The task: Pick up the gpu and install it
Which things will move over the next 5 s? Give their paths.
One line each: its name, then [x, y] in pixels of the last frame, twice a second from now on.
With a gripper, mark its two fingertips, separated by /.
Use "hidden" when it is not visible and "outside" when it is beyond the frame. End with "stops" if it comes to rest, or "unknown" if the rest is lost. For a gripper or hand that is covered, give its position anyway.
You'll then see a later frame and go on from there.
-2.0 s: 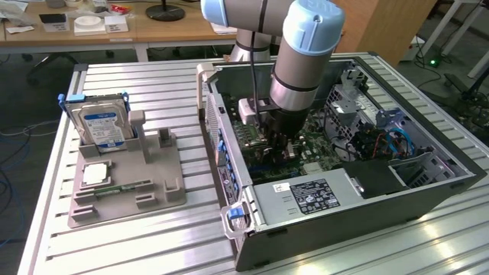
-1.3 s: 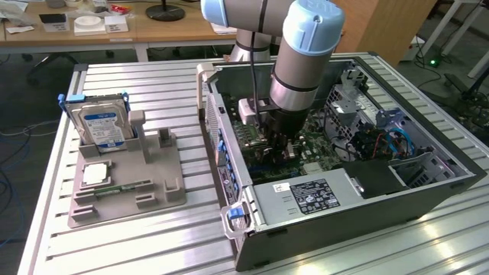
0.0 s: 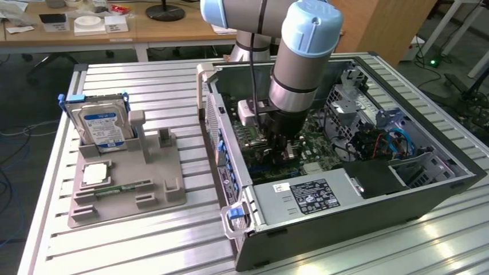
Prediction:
gripper: [269, 159]/[272, 166] [269, 159]/[272, 166] [270, 154]/[274, 163] [273, 144]/[277, 153] [275, 139]/[279, 148] [276, 142]/[278, 146] [277, 144]/[277, 144] [277, 144]/[277, 144] [277, 144]/[277, 144] [277, 144]/[277, 144] [270, 145]/[270, 145]

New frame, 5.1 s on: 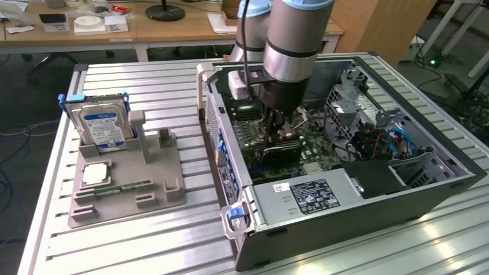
gripper: [268, 145]/[268, 145] [261, 147]/[261, 147] [253, 149]/[253, 149] [252, 147]/[252, 147] [250, 144]/[250, 144] [246, 145]/[246, 145] [243, 144]/[243, 144] [242, 144]/[242, 144] [242, 144]/[242, 144] [236, 145]/[236, 146] [237, 146]/[237, 146]

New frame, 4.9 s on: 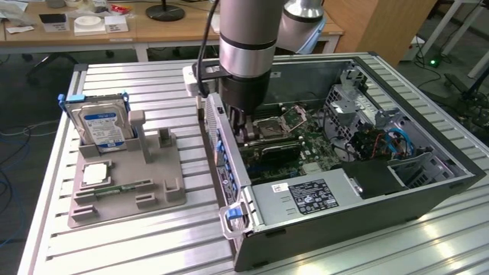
gripper: [236, 146]/[236, 146] [241, 147]/[241, 147] [245, 146]/[245, 147] [246, 147]/[246, 147] [250, 146]/[250, 146] [253, 147]/[253, 147] [256, 147]/[256, 147] [257, 147]/[257, 147] [257, 148]/[257, 148] [257, 149]/[257, 149] [256, 151]/[256, 152]

